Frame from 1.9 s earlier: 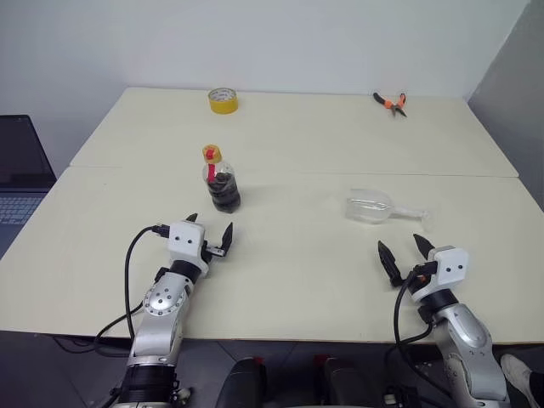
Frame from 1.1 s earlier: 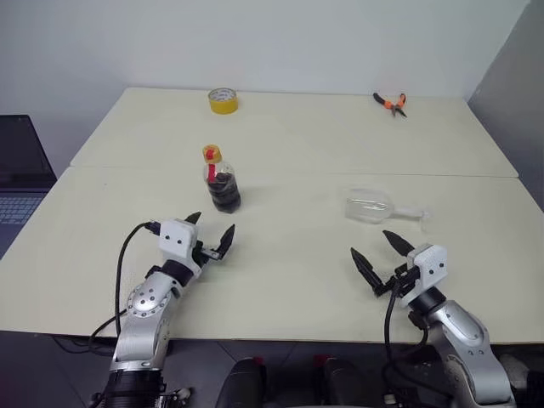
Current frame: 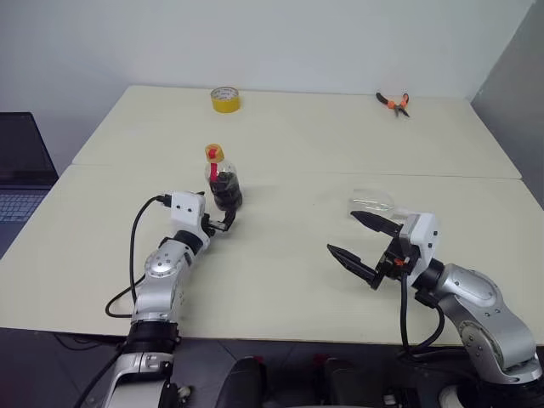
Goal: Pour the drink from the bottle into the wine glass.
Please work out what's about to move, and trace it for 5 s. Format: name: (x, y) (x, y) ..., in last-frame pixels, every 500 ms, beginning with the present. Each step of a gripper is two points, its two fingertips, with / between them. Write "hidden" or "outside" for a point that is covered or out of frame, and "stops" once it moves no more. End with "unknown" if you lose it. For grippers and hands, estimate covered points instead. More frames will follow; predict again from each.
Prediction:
plastic bottle of dark drink: (223, 181) (224, 181) (224, 181) (233, 182) (259, 192) (307, 221) (313, 226) (313, 227) (316, 232) (318, 233) (317, 228)
yellow bottle cap: (212, 154) (215, 154) (217, 154) (225, 154) (255, 164) (312, 192) (319, 198) (320, 199) (325, 207) (327, 209) (326, 203)
left gripper: (204, 192)/(235, 204) (210, 184)/(242, 195) (216, 176)/(249, 185) (224, 178)/(253, 185) (250, 187)/(276, 197) (307, 219)/(321, 235) (314, 222)/(329, 238) (314, 222)/(328, 237) (317, 226)/(329, 242) (317, 227)/(329, 243) (316, 222)/(328, 238)
right gripper: (327, 244)/(350, 212) (323, 244)/(346, 211) (320, 243)/(342, 209) (316, 240)/(337, 205) (314, 237)/(336, 201) (320, 229)/(344, 193) (303, 208)/(331, 177) (306, 200)/(321, 183) (313, 209)/(319, 193) (315, 213)/(322, 194) (309, 201)/(330, 183)

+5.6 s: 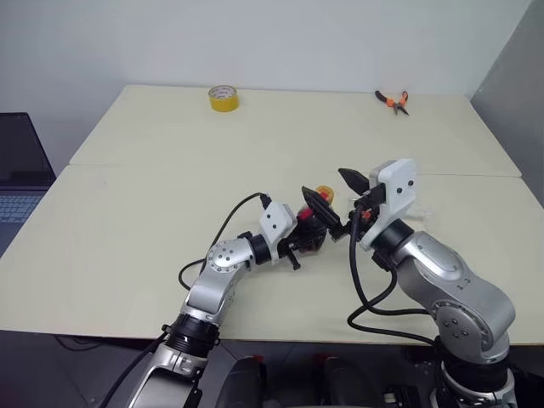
right gripper: (302, 187)/(338, 169) (305, 188)/(326, 178) (307, 191)/(322, 181) (307, 196)/(316, 179) (310, 202)/(327, 173) (301, 198)/(331, 167) (312, 191)/(344, 167) (348, 205)/(378, 183) (315, 205)/(345, 178) (326, 199)/(357, 176) (334, 202)/(364, 179)

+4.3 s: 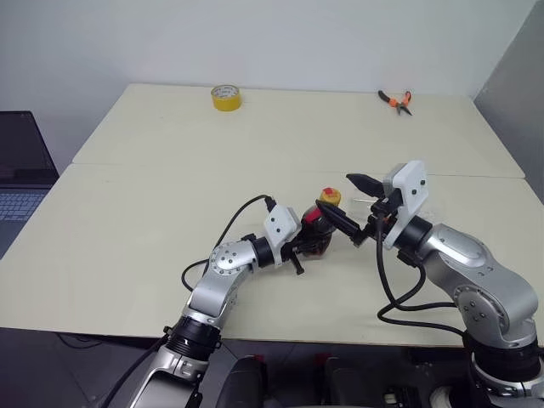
plastic bottle of dark drink: (321, 224) (322, 224) (322, 224) (323, 224) (322, 225) (321, 225) (323, 225) (323, 224) (323, 225) (316, 216) (296, 195)
yellow bottle cap: (330, 199) (332, 200) (332, 200) (333, 199) (332, 200) (332, 201) (333, 199) (333, 199) (333, 196) (358, 192) (395, 216)
left gripper: (319, 218)/(332, 234) (319, 218)/(332, 234) (319, 218)/(332, 234) (320, 218)/(334, 234) (319, 219)/(333, 234) (319, 219)/(332, 235) (320, 219)/(334, 234) (320, 218)/(334, 234) (320, 218)/(334, 234) (311, 208)/(328, 221) (289, 188)/(312, 198)
right gripper: (315, 200)/(346, 175) (343, 199)/(373, 178) (322, 207)/(350, 179) (323, 204)/(353, 180) (334, 214)/(362, 191) (331, 215)/(357, 192) (323, 204)/(348, 186) (317, 205)/(340, 186) (320, 198)/(336, 186) (344, 192)/(360, 183) (380, 214)/(398, 206)

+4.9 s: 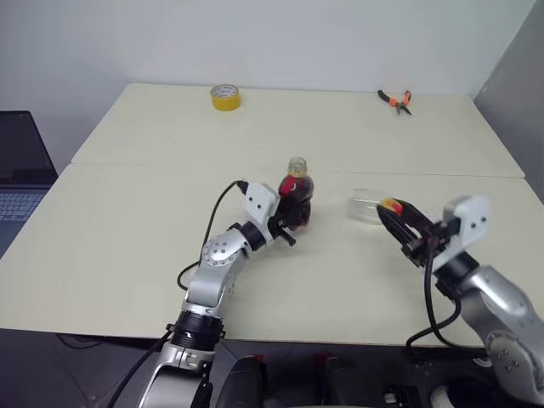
plastic bottle of dark drink: (296, 195) (298, 195) (290, 190) (271, 185) (251, 183) (230, 180) (233, 180) (233, 180) (228, 180) stops
yellow bottle cap: (390, 207) (416, 248) (425, 264) hidden hidden hidden hidden hidden (423, 263) (423, 263) hidden
clear wine glass: (387, 209) (387, 209) (387, 209) (387, 209) (387, 209) (387, 209) (387, 209) (387, 209) (387, 209) (385, 196) (362, 177)
left gripper: (288, 188)/(311, 198) (291, 187)/(314, 197) (281, 183)/(304, 192) (261, 179)/(286, 187) (239, 177)/(268, 182) (217, 174)/(250, 178) (234, 202)/(266, 219) (268, 215)/(294, 244) (303, 204)/(321, 242) (304, 208)/(321, 246) (282, 217)/(300, 251)
right gripper: (377, 206)/(393, 198) (395, 245)/(421, 240) (398, 255)/(433, 247) (375, 249)/(410, 232) (342, 245)/(371, 220) (309, 241)/(332, 207) (337, 237)/(367, 206) (375, 228)/(402, 200) (404, 222)/(414, 196) (402, 205)/(406, 184) (365, 190)/(374, 182)

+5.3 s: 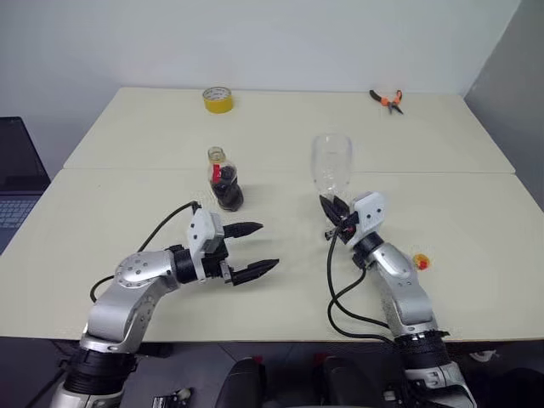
plastic bottle of dark drink: (224, 180) (224, 180) (224, 180) (224, 180) (224, 180) (226, 180) (227, 180) (229, 180) (229, 180) (231, 179) (242, 176)
clear wine glass: (332, 178) (303, 196) (303, 199) (311, 201) (308, 199) (309, 201) stops
left gripper: (264, 225)/(280, 260) (252, 221)/(270, 254) (253, 218)/(271, 252) (254, 217)/(272, 251) (258, 218)/(275, 252) (241, 209)/(263, 236) (220, 199)/(249, 217) (199, 189)/(235, 198) (210, 181)/(244, 192) (221, 174)/(253, 184) (231, 171)/(254, 179)
right gripper: (320, 195)/(332, 195) (292, 210)/(307, 210) (287, 226)/(309, 212) (288, 233)/(313, 214) (293, 234)/(317, 212) (304, 242)/(328, 217) (314, 248)/(339, 219) (325, 254)/(349, 222) (319, 255)/(344, 218) (316, 253)/(341, 213) (317, 250)/(342, 210)

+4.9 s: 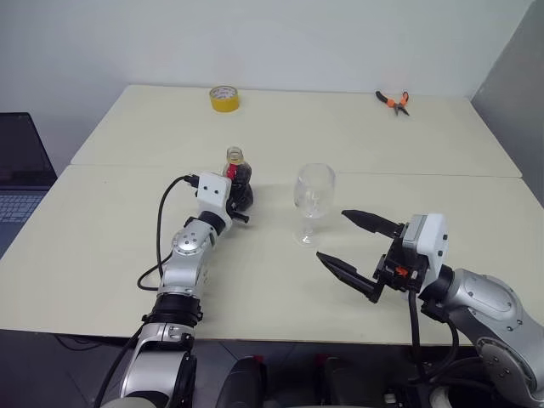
plastic bottle of dark drink: (238, 180) (258, 161) (273, 149) (283, 143) (285, 138) (284, 132) (285, 128) (285, 124) (285, 122) (286, 116) (286, 114)
left gripper: (227, 174)/(251, 182) (246, 157)/(269, 166) (263, 139)/(274, 152) (279, 129)/(277, 146) (288, 124)/(280, 141) (291, 118)/(280, 136) (290, 115)/(280, 132) (289, 112)/(280, 129) (288, 111)/(280, 128) (289, 105)/(280, 122) (289, 102)/(280, 120)
right gripper: (316, 252)/(342, 212) (318, 241)/(345, 204) (317, 227)/(347, 193) (317, 221)/(348, 188) stops

